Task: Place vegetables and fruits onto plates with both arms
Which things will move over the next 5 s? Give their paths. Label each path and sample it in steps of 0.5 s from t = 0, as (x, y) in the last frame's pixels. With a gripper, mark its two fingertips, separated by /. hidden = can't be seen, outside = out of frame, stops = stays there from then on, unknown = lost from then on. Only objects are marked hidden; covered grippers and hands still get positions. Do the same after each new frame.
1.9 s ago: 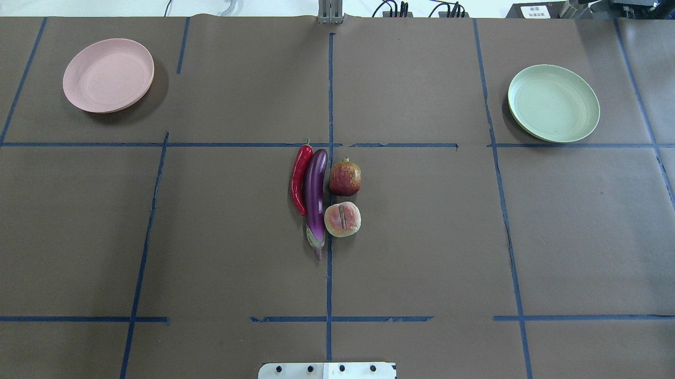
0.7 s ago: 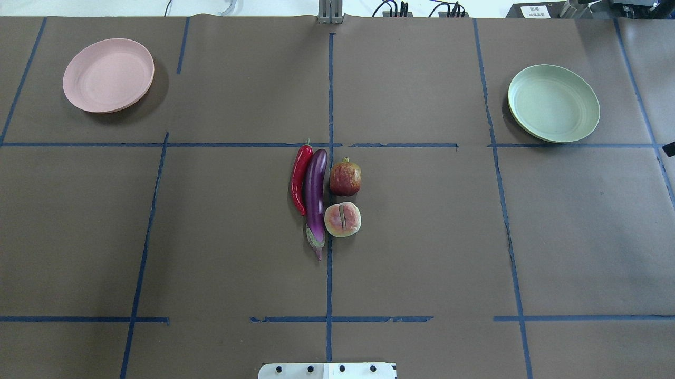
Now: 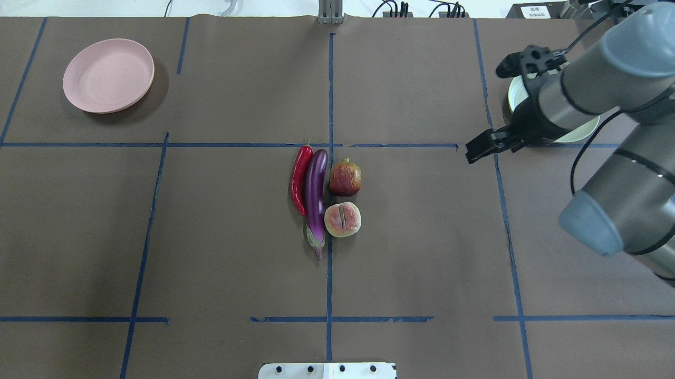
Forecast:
pale pink peach: (343, 219) (343, 219) (343, 219) (343, 219) (340, 219) (340, 217) (388, 152) (485, 84) (544, 95) (572, 113) (580, 119)
robot's right gripper: (467, 160)/(506, 150) (357, 195)/(401, 189) (316, 199)/(357, 194) (318, 210)/(357, 203) (323, 221)/(361, 213) (325, 217)/(358, 210) (357, 156)/(394, 150) (465, 84)/(497, 74) (532, 95)/(560, 88) (558, 119)/(585, 112) (572, 110)/(605, 101)

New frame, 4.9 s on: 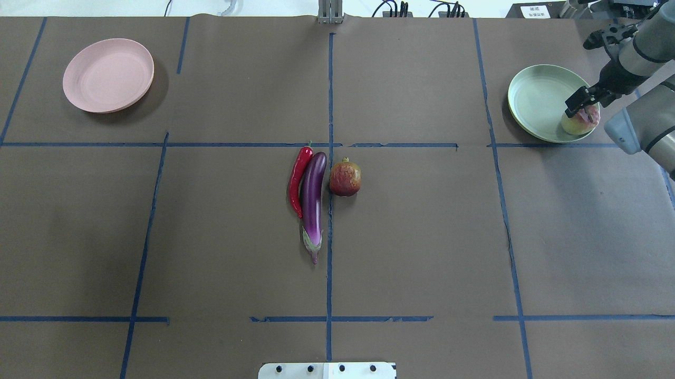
purple eggplant: (313, 204) (313, 204) (313, 204) (313, 204) (313, 204) (314, 203) (272, 165) (191, 97) (120, 66) (92, 62) (79, 65)
robot's left gripper: outside (36, 118)/(70, 129) (175, 144)/(215, 144) (256, 201)/(297, 197) (292, 224)/(331, 219) (303, 227)/(321, 224) (289, 199)/(302, 196) (185, 111)/(198, 107) (104, 79)/(117, 79) (78, 78)/(94, 78) (33, 62)/(73, 62)
robot's right gripper: (569, 114)/(601, 104) (597, 92)/(631, 83) (649, 95)/outside (660, 105)/outside (661, 106)/outside (662, 106)/outside (662, 106)/outside (661, 107)/outside (660, 106)/outside (658, 105)/outside (617, 105)/(652, 98)

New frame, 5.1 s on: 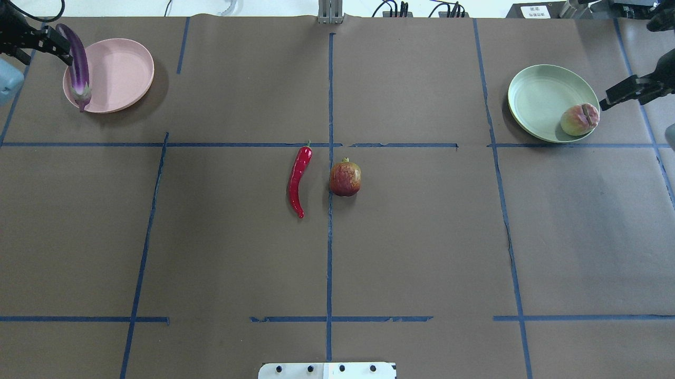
red pomegranate: (345, 178) (345, 178) (345, 178) (345, 178) (345, 178) (344, 181) (352, 173) (386, 135) (499, 74) (526, 78) (540, 81)
robot's left gripper: (31, 63)/(70, 64) (17, 75)/(57, 77) (17, 78)/(57, 80) (21, 79)/(61, 80) (22, 82)/(62, 83) (22, 82)/(62, 83) (22, 82)/(62, 83) (28, 87)/(68, 88) (37, 93)/(76, 94) (39, 93)/(78, 95) (49, 97)/(88, 99)
robot's right gripper: (605, 107)/(641, 101) (503, 125)/(539, 124) (401, 151)/(440, 151) (334, 181)/(375, 182) (320, 182)/(359, 181) (329, 183)/(366, 177) (334, 182)/(364, 178) (364, 136)/(395, 133) (482, 80)/(511, 69) (523, 81)/(548, 69) (526, 82)/(557, 67)

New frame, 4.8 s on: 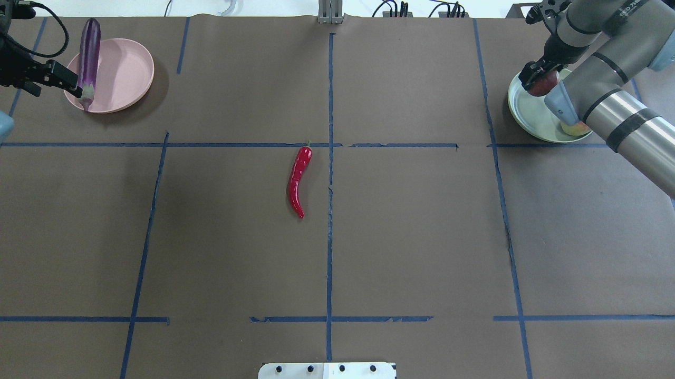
red chili pepper: (298, 181) (298, 181) (298, 181) (298, 181) (298, 181) (297, 178) (224, 113) (172, 88) (135, 86) (108, 84) (108, 84)
robot's left gripper: (41, 93)/(79, 95) (87, 107)/(124, 110) (181, 137)/(218, 136) (260, 168)/(297, 164) (281, 182)/(310, 179) (286, 179)/(296, 178) (229, 123)/(238, 120) (125, 70)/(135, 69) (95, 69)/(115, 69) (49, 65)/(88, 73) outside
robot's right gripper: (525, 87)/(552, 74) (544, 72)/(576, 60) (616, 71)/(649, 57) (655, 98)/outside (657, 100)/outside (658, 101)/outside (656, 101)/outside (650, 103)/outside (648, 104)/outside (656, 110)/outside outside

